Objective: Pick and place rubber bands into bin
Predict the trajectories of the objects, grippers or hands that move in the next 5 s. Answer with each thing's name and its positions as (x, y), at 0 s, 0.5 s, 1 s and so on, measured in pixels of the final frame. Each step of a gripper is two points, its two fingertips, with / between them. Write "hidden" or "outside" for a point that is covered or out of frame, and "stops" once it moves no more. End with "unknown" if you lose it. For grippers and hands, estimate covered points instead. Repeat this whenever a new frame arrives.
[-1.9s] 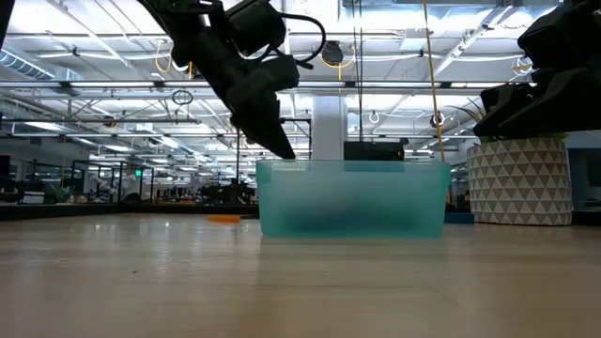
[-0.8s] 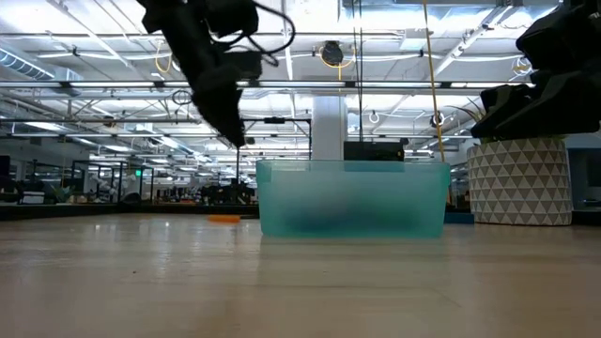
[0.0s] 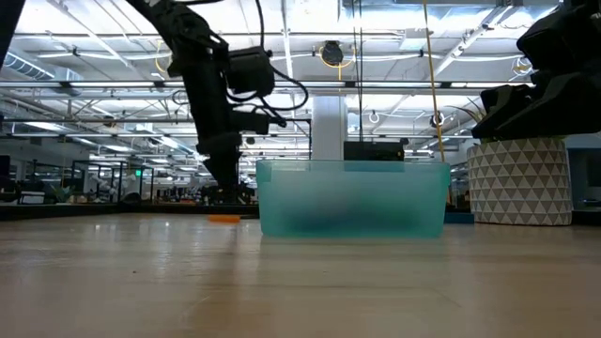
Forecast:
robot's left gripper: (233, 193)/(235, 197) (233, 215)/(233, 221) (229, 219)/(231, 223) (228, 223)/(229, 223) (224, 213)/(224, 213) (244, 162)/(245, 162) (249, 159)/(251, 159) (233, 166)/(235, 166) (221, 177)/(222, 179) (217, 202)/(216, 205) (214, 211)/(214, 214)

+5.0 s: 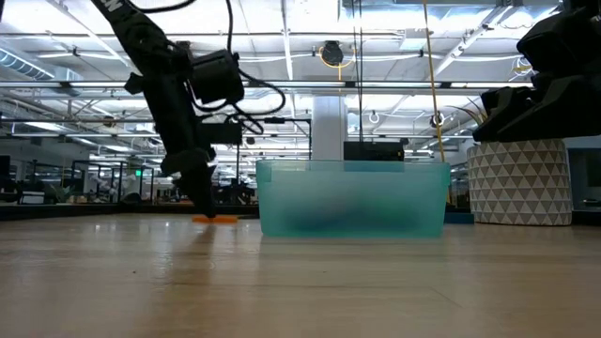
orange rubber band: (215, 219) (216, 215) (218, 211) (237, 176) (284, 96) hidden hidden hidden hidden hidden hidden
robot's left gripper: (214, 211)/(214, 214) (212, 229)/(212, 231) (222, 226)/(221, 227) (241, 172)/(241, 172) (307, 57)/(307, 56) (325, 91)/(325, 90) (326, 177)/(326, 177) (331, 178)/(332, 178) (330, 175)/(335, 175) (322, 103)/(326, 95) (276, 91)/(279, 80)
robot's right gripper: (494, 137)/(473, 138) (494, 137)/(473, 138) (494, 137)/(473, 138) (494, 138)/(473, 138) (494, 138)/(473, 138) (493, 137)/(473, 137) (494, 138)/(474, 138) (494, 138)/(473, 138) (494, 138)/(473, 138) (484, 105)/(466, 111) (458, 64)/(444, 72)

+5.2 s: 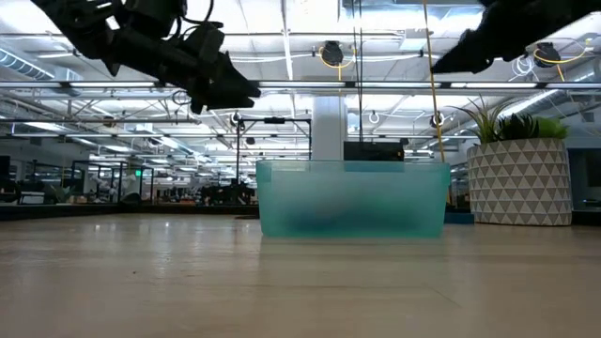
blue rubber band: (451, 218) (451, 218) (451, 218) (451, 218) (451, 218) (451, 218) (451, 218) (447, 207) (431, 151) (406, 100) (368, 55)
robot's left gripper: (255, 103)/(261, 93) (228, 103)/(234, 94) (215, 93)/(220, 83) stops
robot's right gripper: (438, 65)/(431, 72) (407, 111)/(408, 114) (401, 168)/(401, 166) (409, 184)/(413, 181) (417, 200)/(422, 198) (421, 212)/(425, 210) (428, 232)/(432, 229) (424, 227)/(424, 227) (407, 149)/(408, 149) (392, 54)/(392, 54) (355, 21)/(355, 21)

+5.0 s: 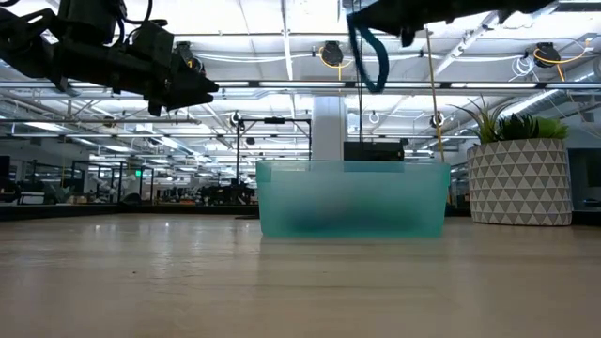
blue rubber band: (368, 55) (338, 124) (343, 198) (342, 207) (342, 207) hidden hidden hidden hidden hidden hidden
robot's right gripper: (355, 21)/(355, 21) (322, 97)/(322, 97) (334, 197)/(334, 197) (334, 199)/(334, 199) (334, 199)/(334, 199) (333, 175)/(330, 173) (344, 65)/(341, 67) (378, 120)/(378, 116) (390, 157)/(389, 154) (392, 188)/(391, 186) (376, 171)/(376, 170)

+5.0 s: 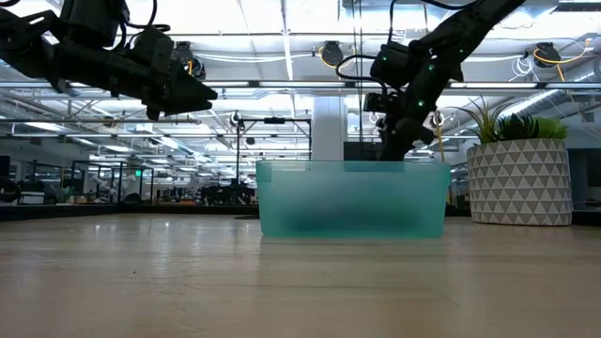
tan rubber band: hidden hidden hidden hidden hidden hidden hidden hidden hidden (385, 150) (373, 82)
robot's right gripper: (376, 171)/(376, 171) (380, 173)/(379, 171) (386, 176)/(384, 170) (390, 179)/(386, 176) (393, 205)/(388, 202) (395, 223)/(390, 219) (392, 221)/(389, 219) (391, 221)/(389, 219) (393, 210)/(393, 210) (382, 129)/(382, 129) (376, 38)/(376, 38)

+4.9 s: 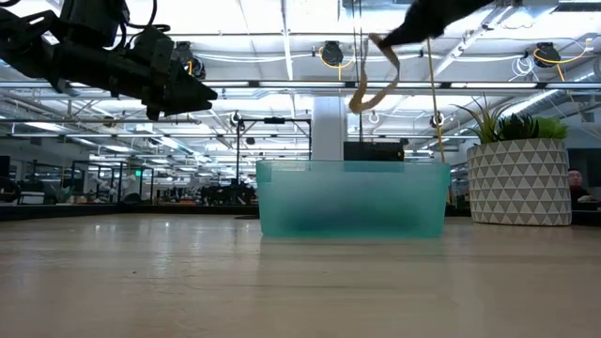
tan rubber band: (375, 75) (362, 126) (349, 178) (342, 209) (342, 211) stops
robot's right gripper: (379, 50)/(379, 50) (354, 54)/(354, 54) (345, 161)/(345, 161) (350, 193)/(349, 192) (350, 191)/(347, 189) (355, 137)/(346, 135) (361, 59)/(356, 63) (356, 99)/(359, 100) (355, 175)/(358, 174) (356, 203)/(360, 201) (362, 218)/(366, 216)

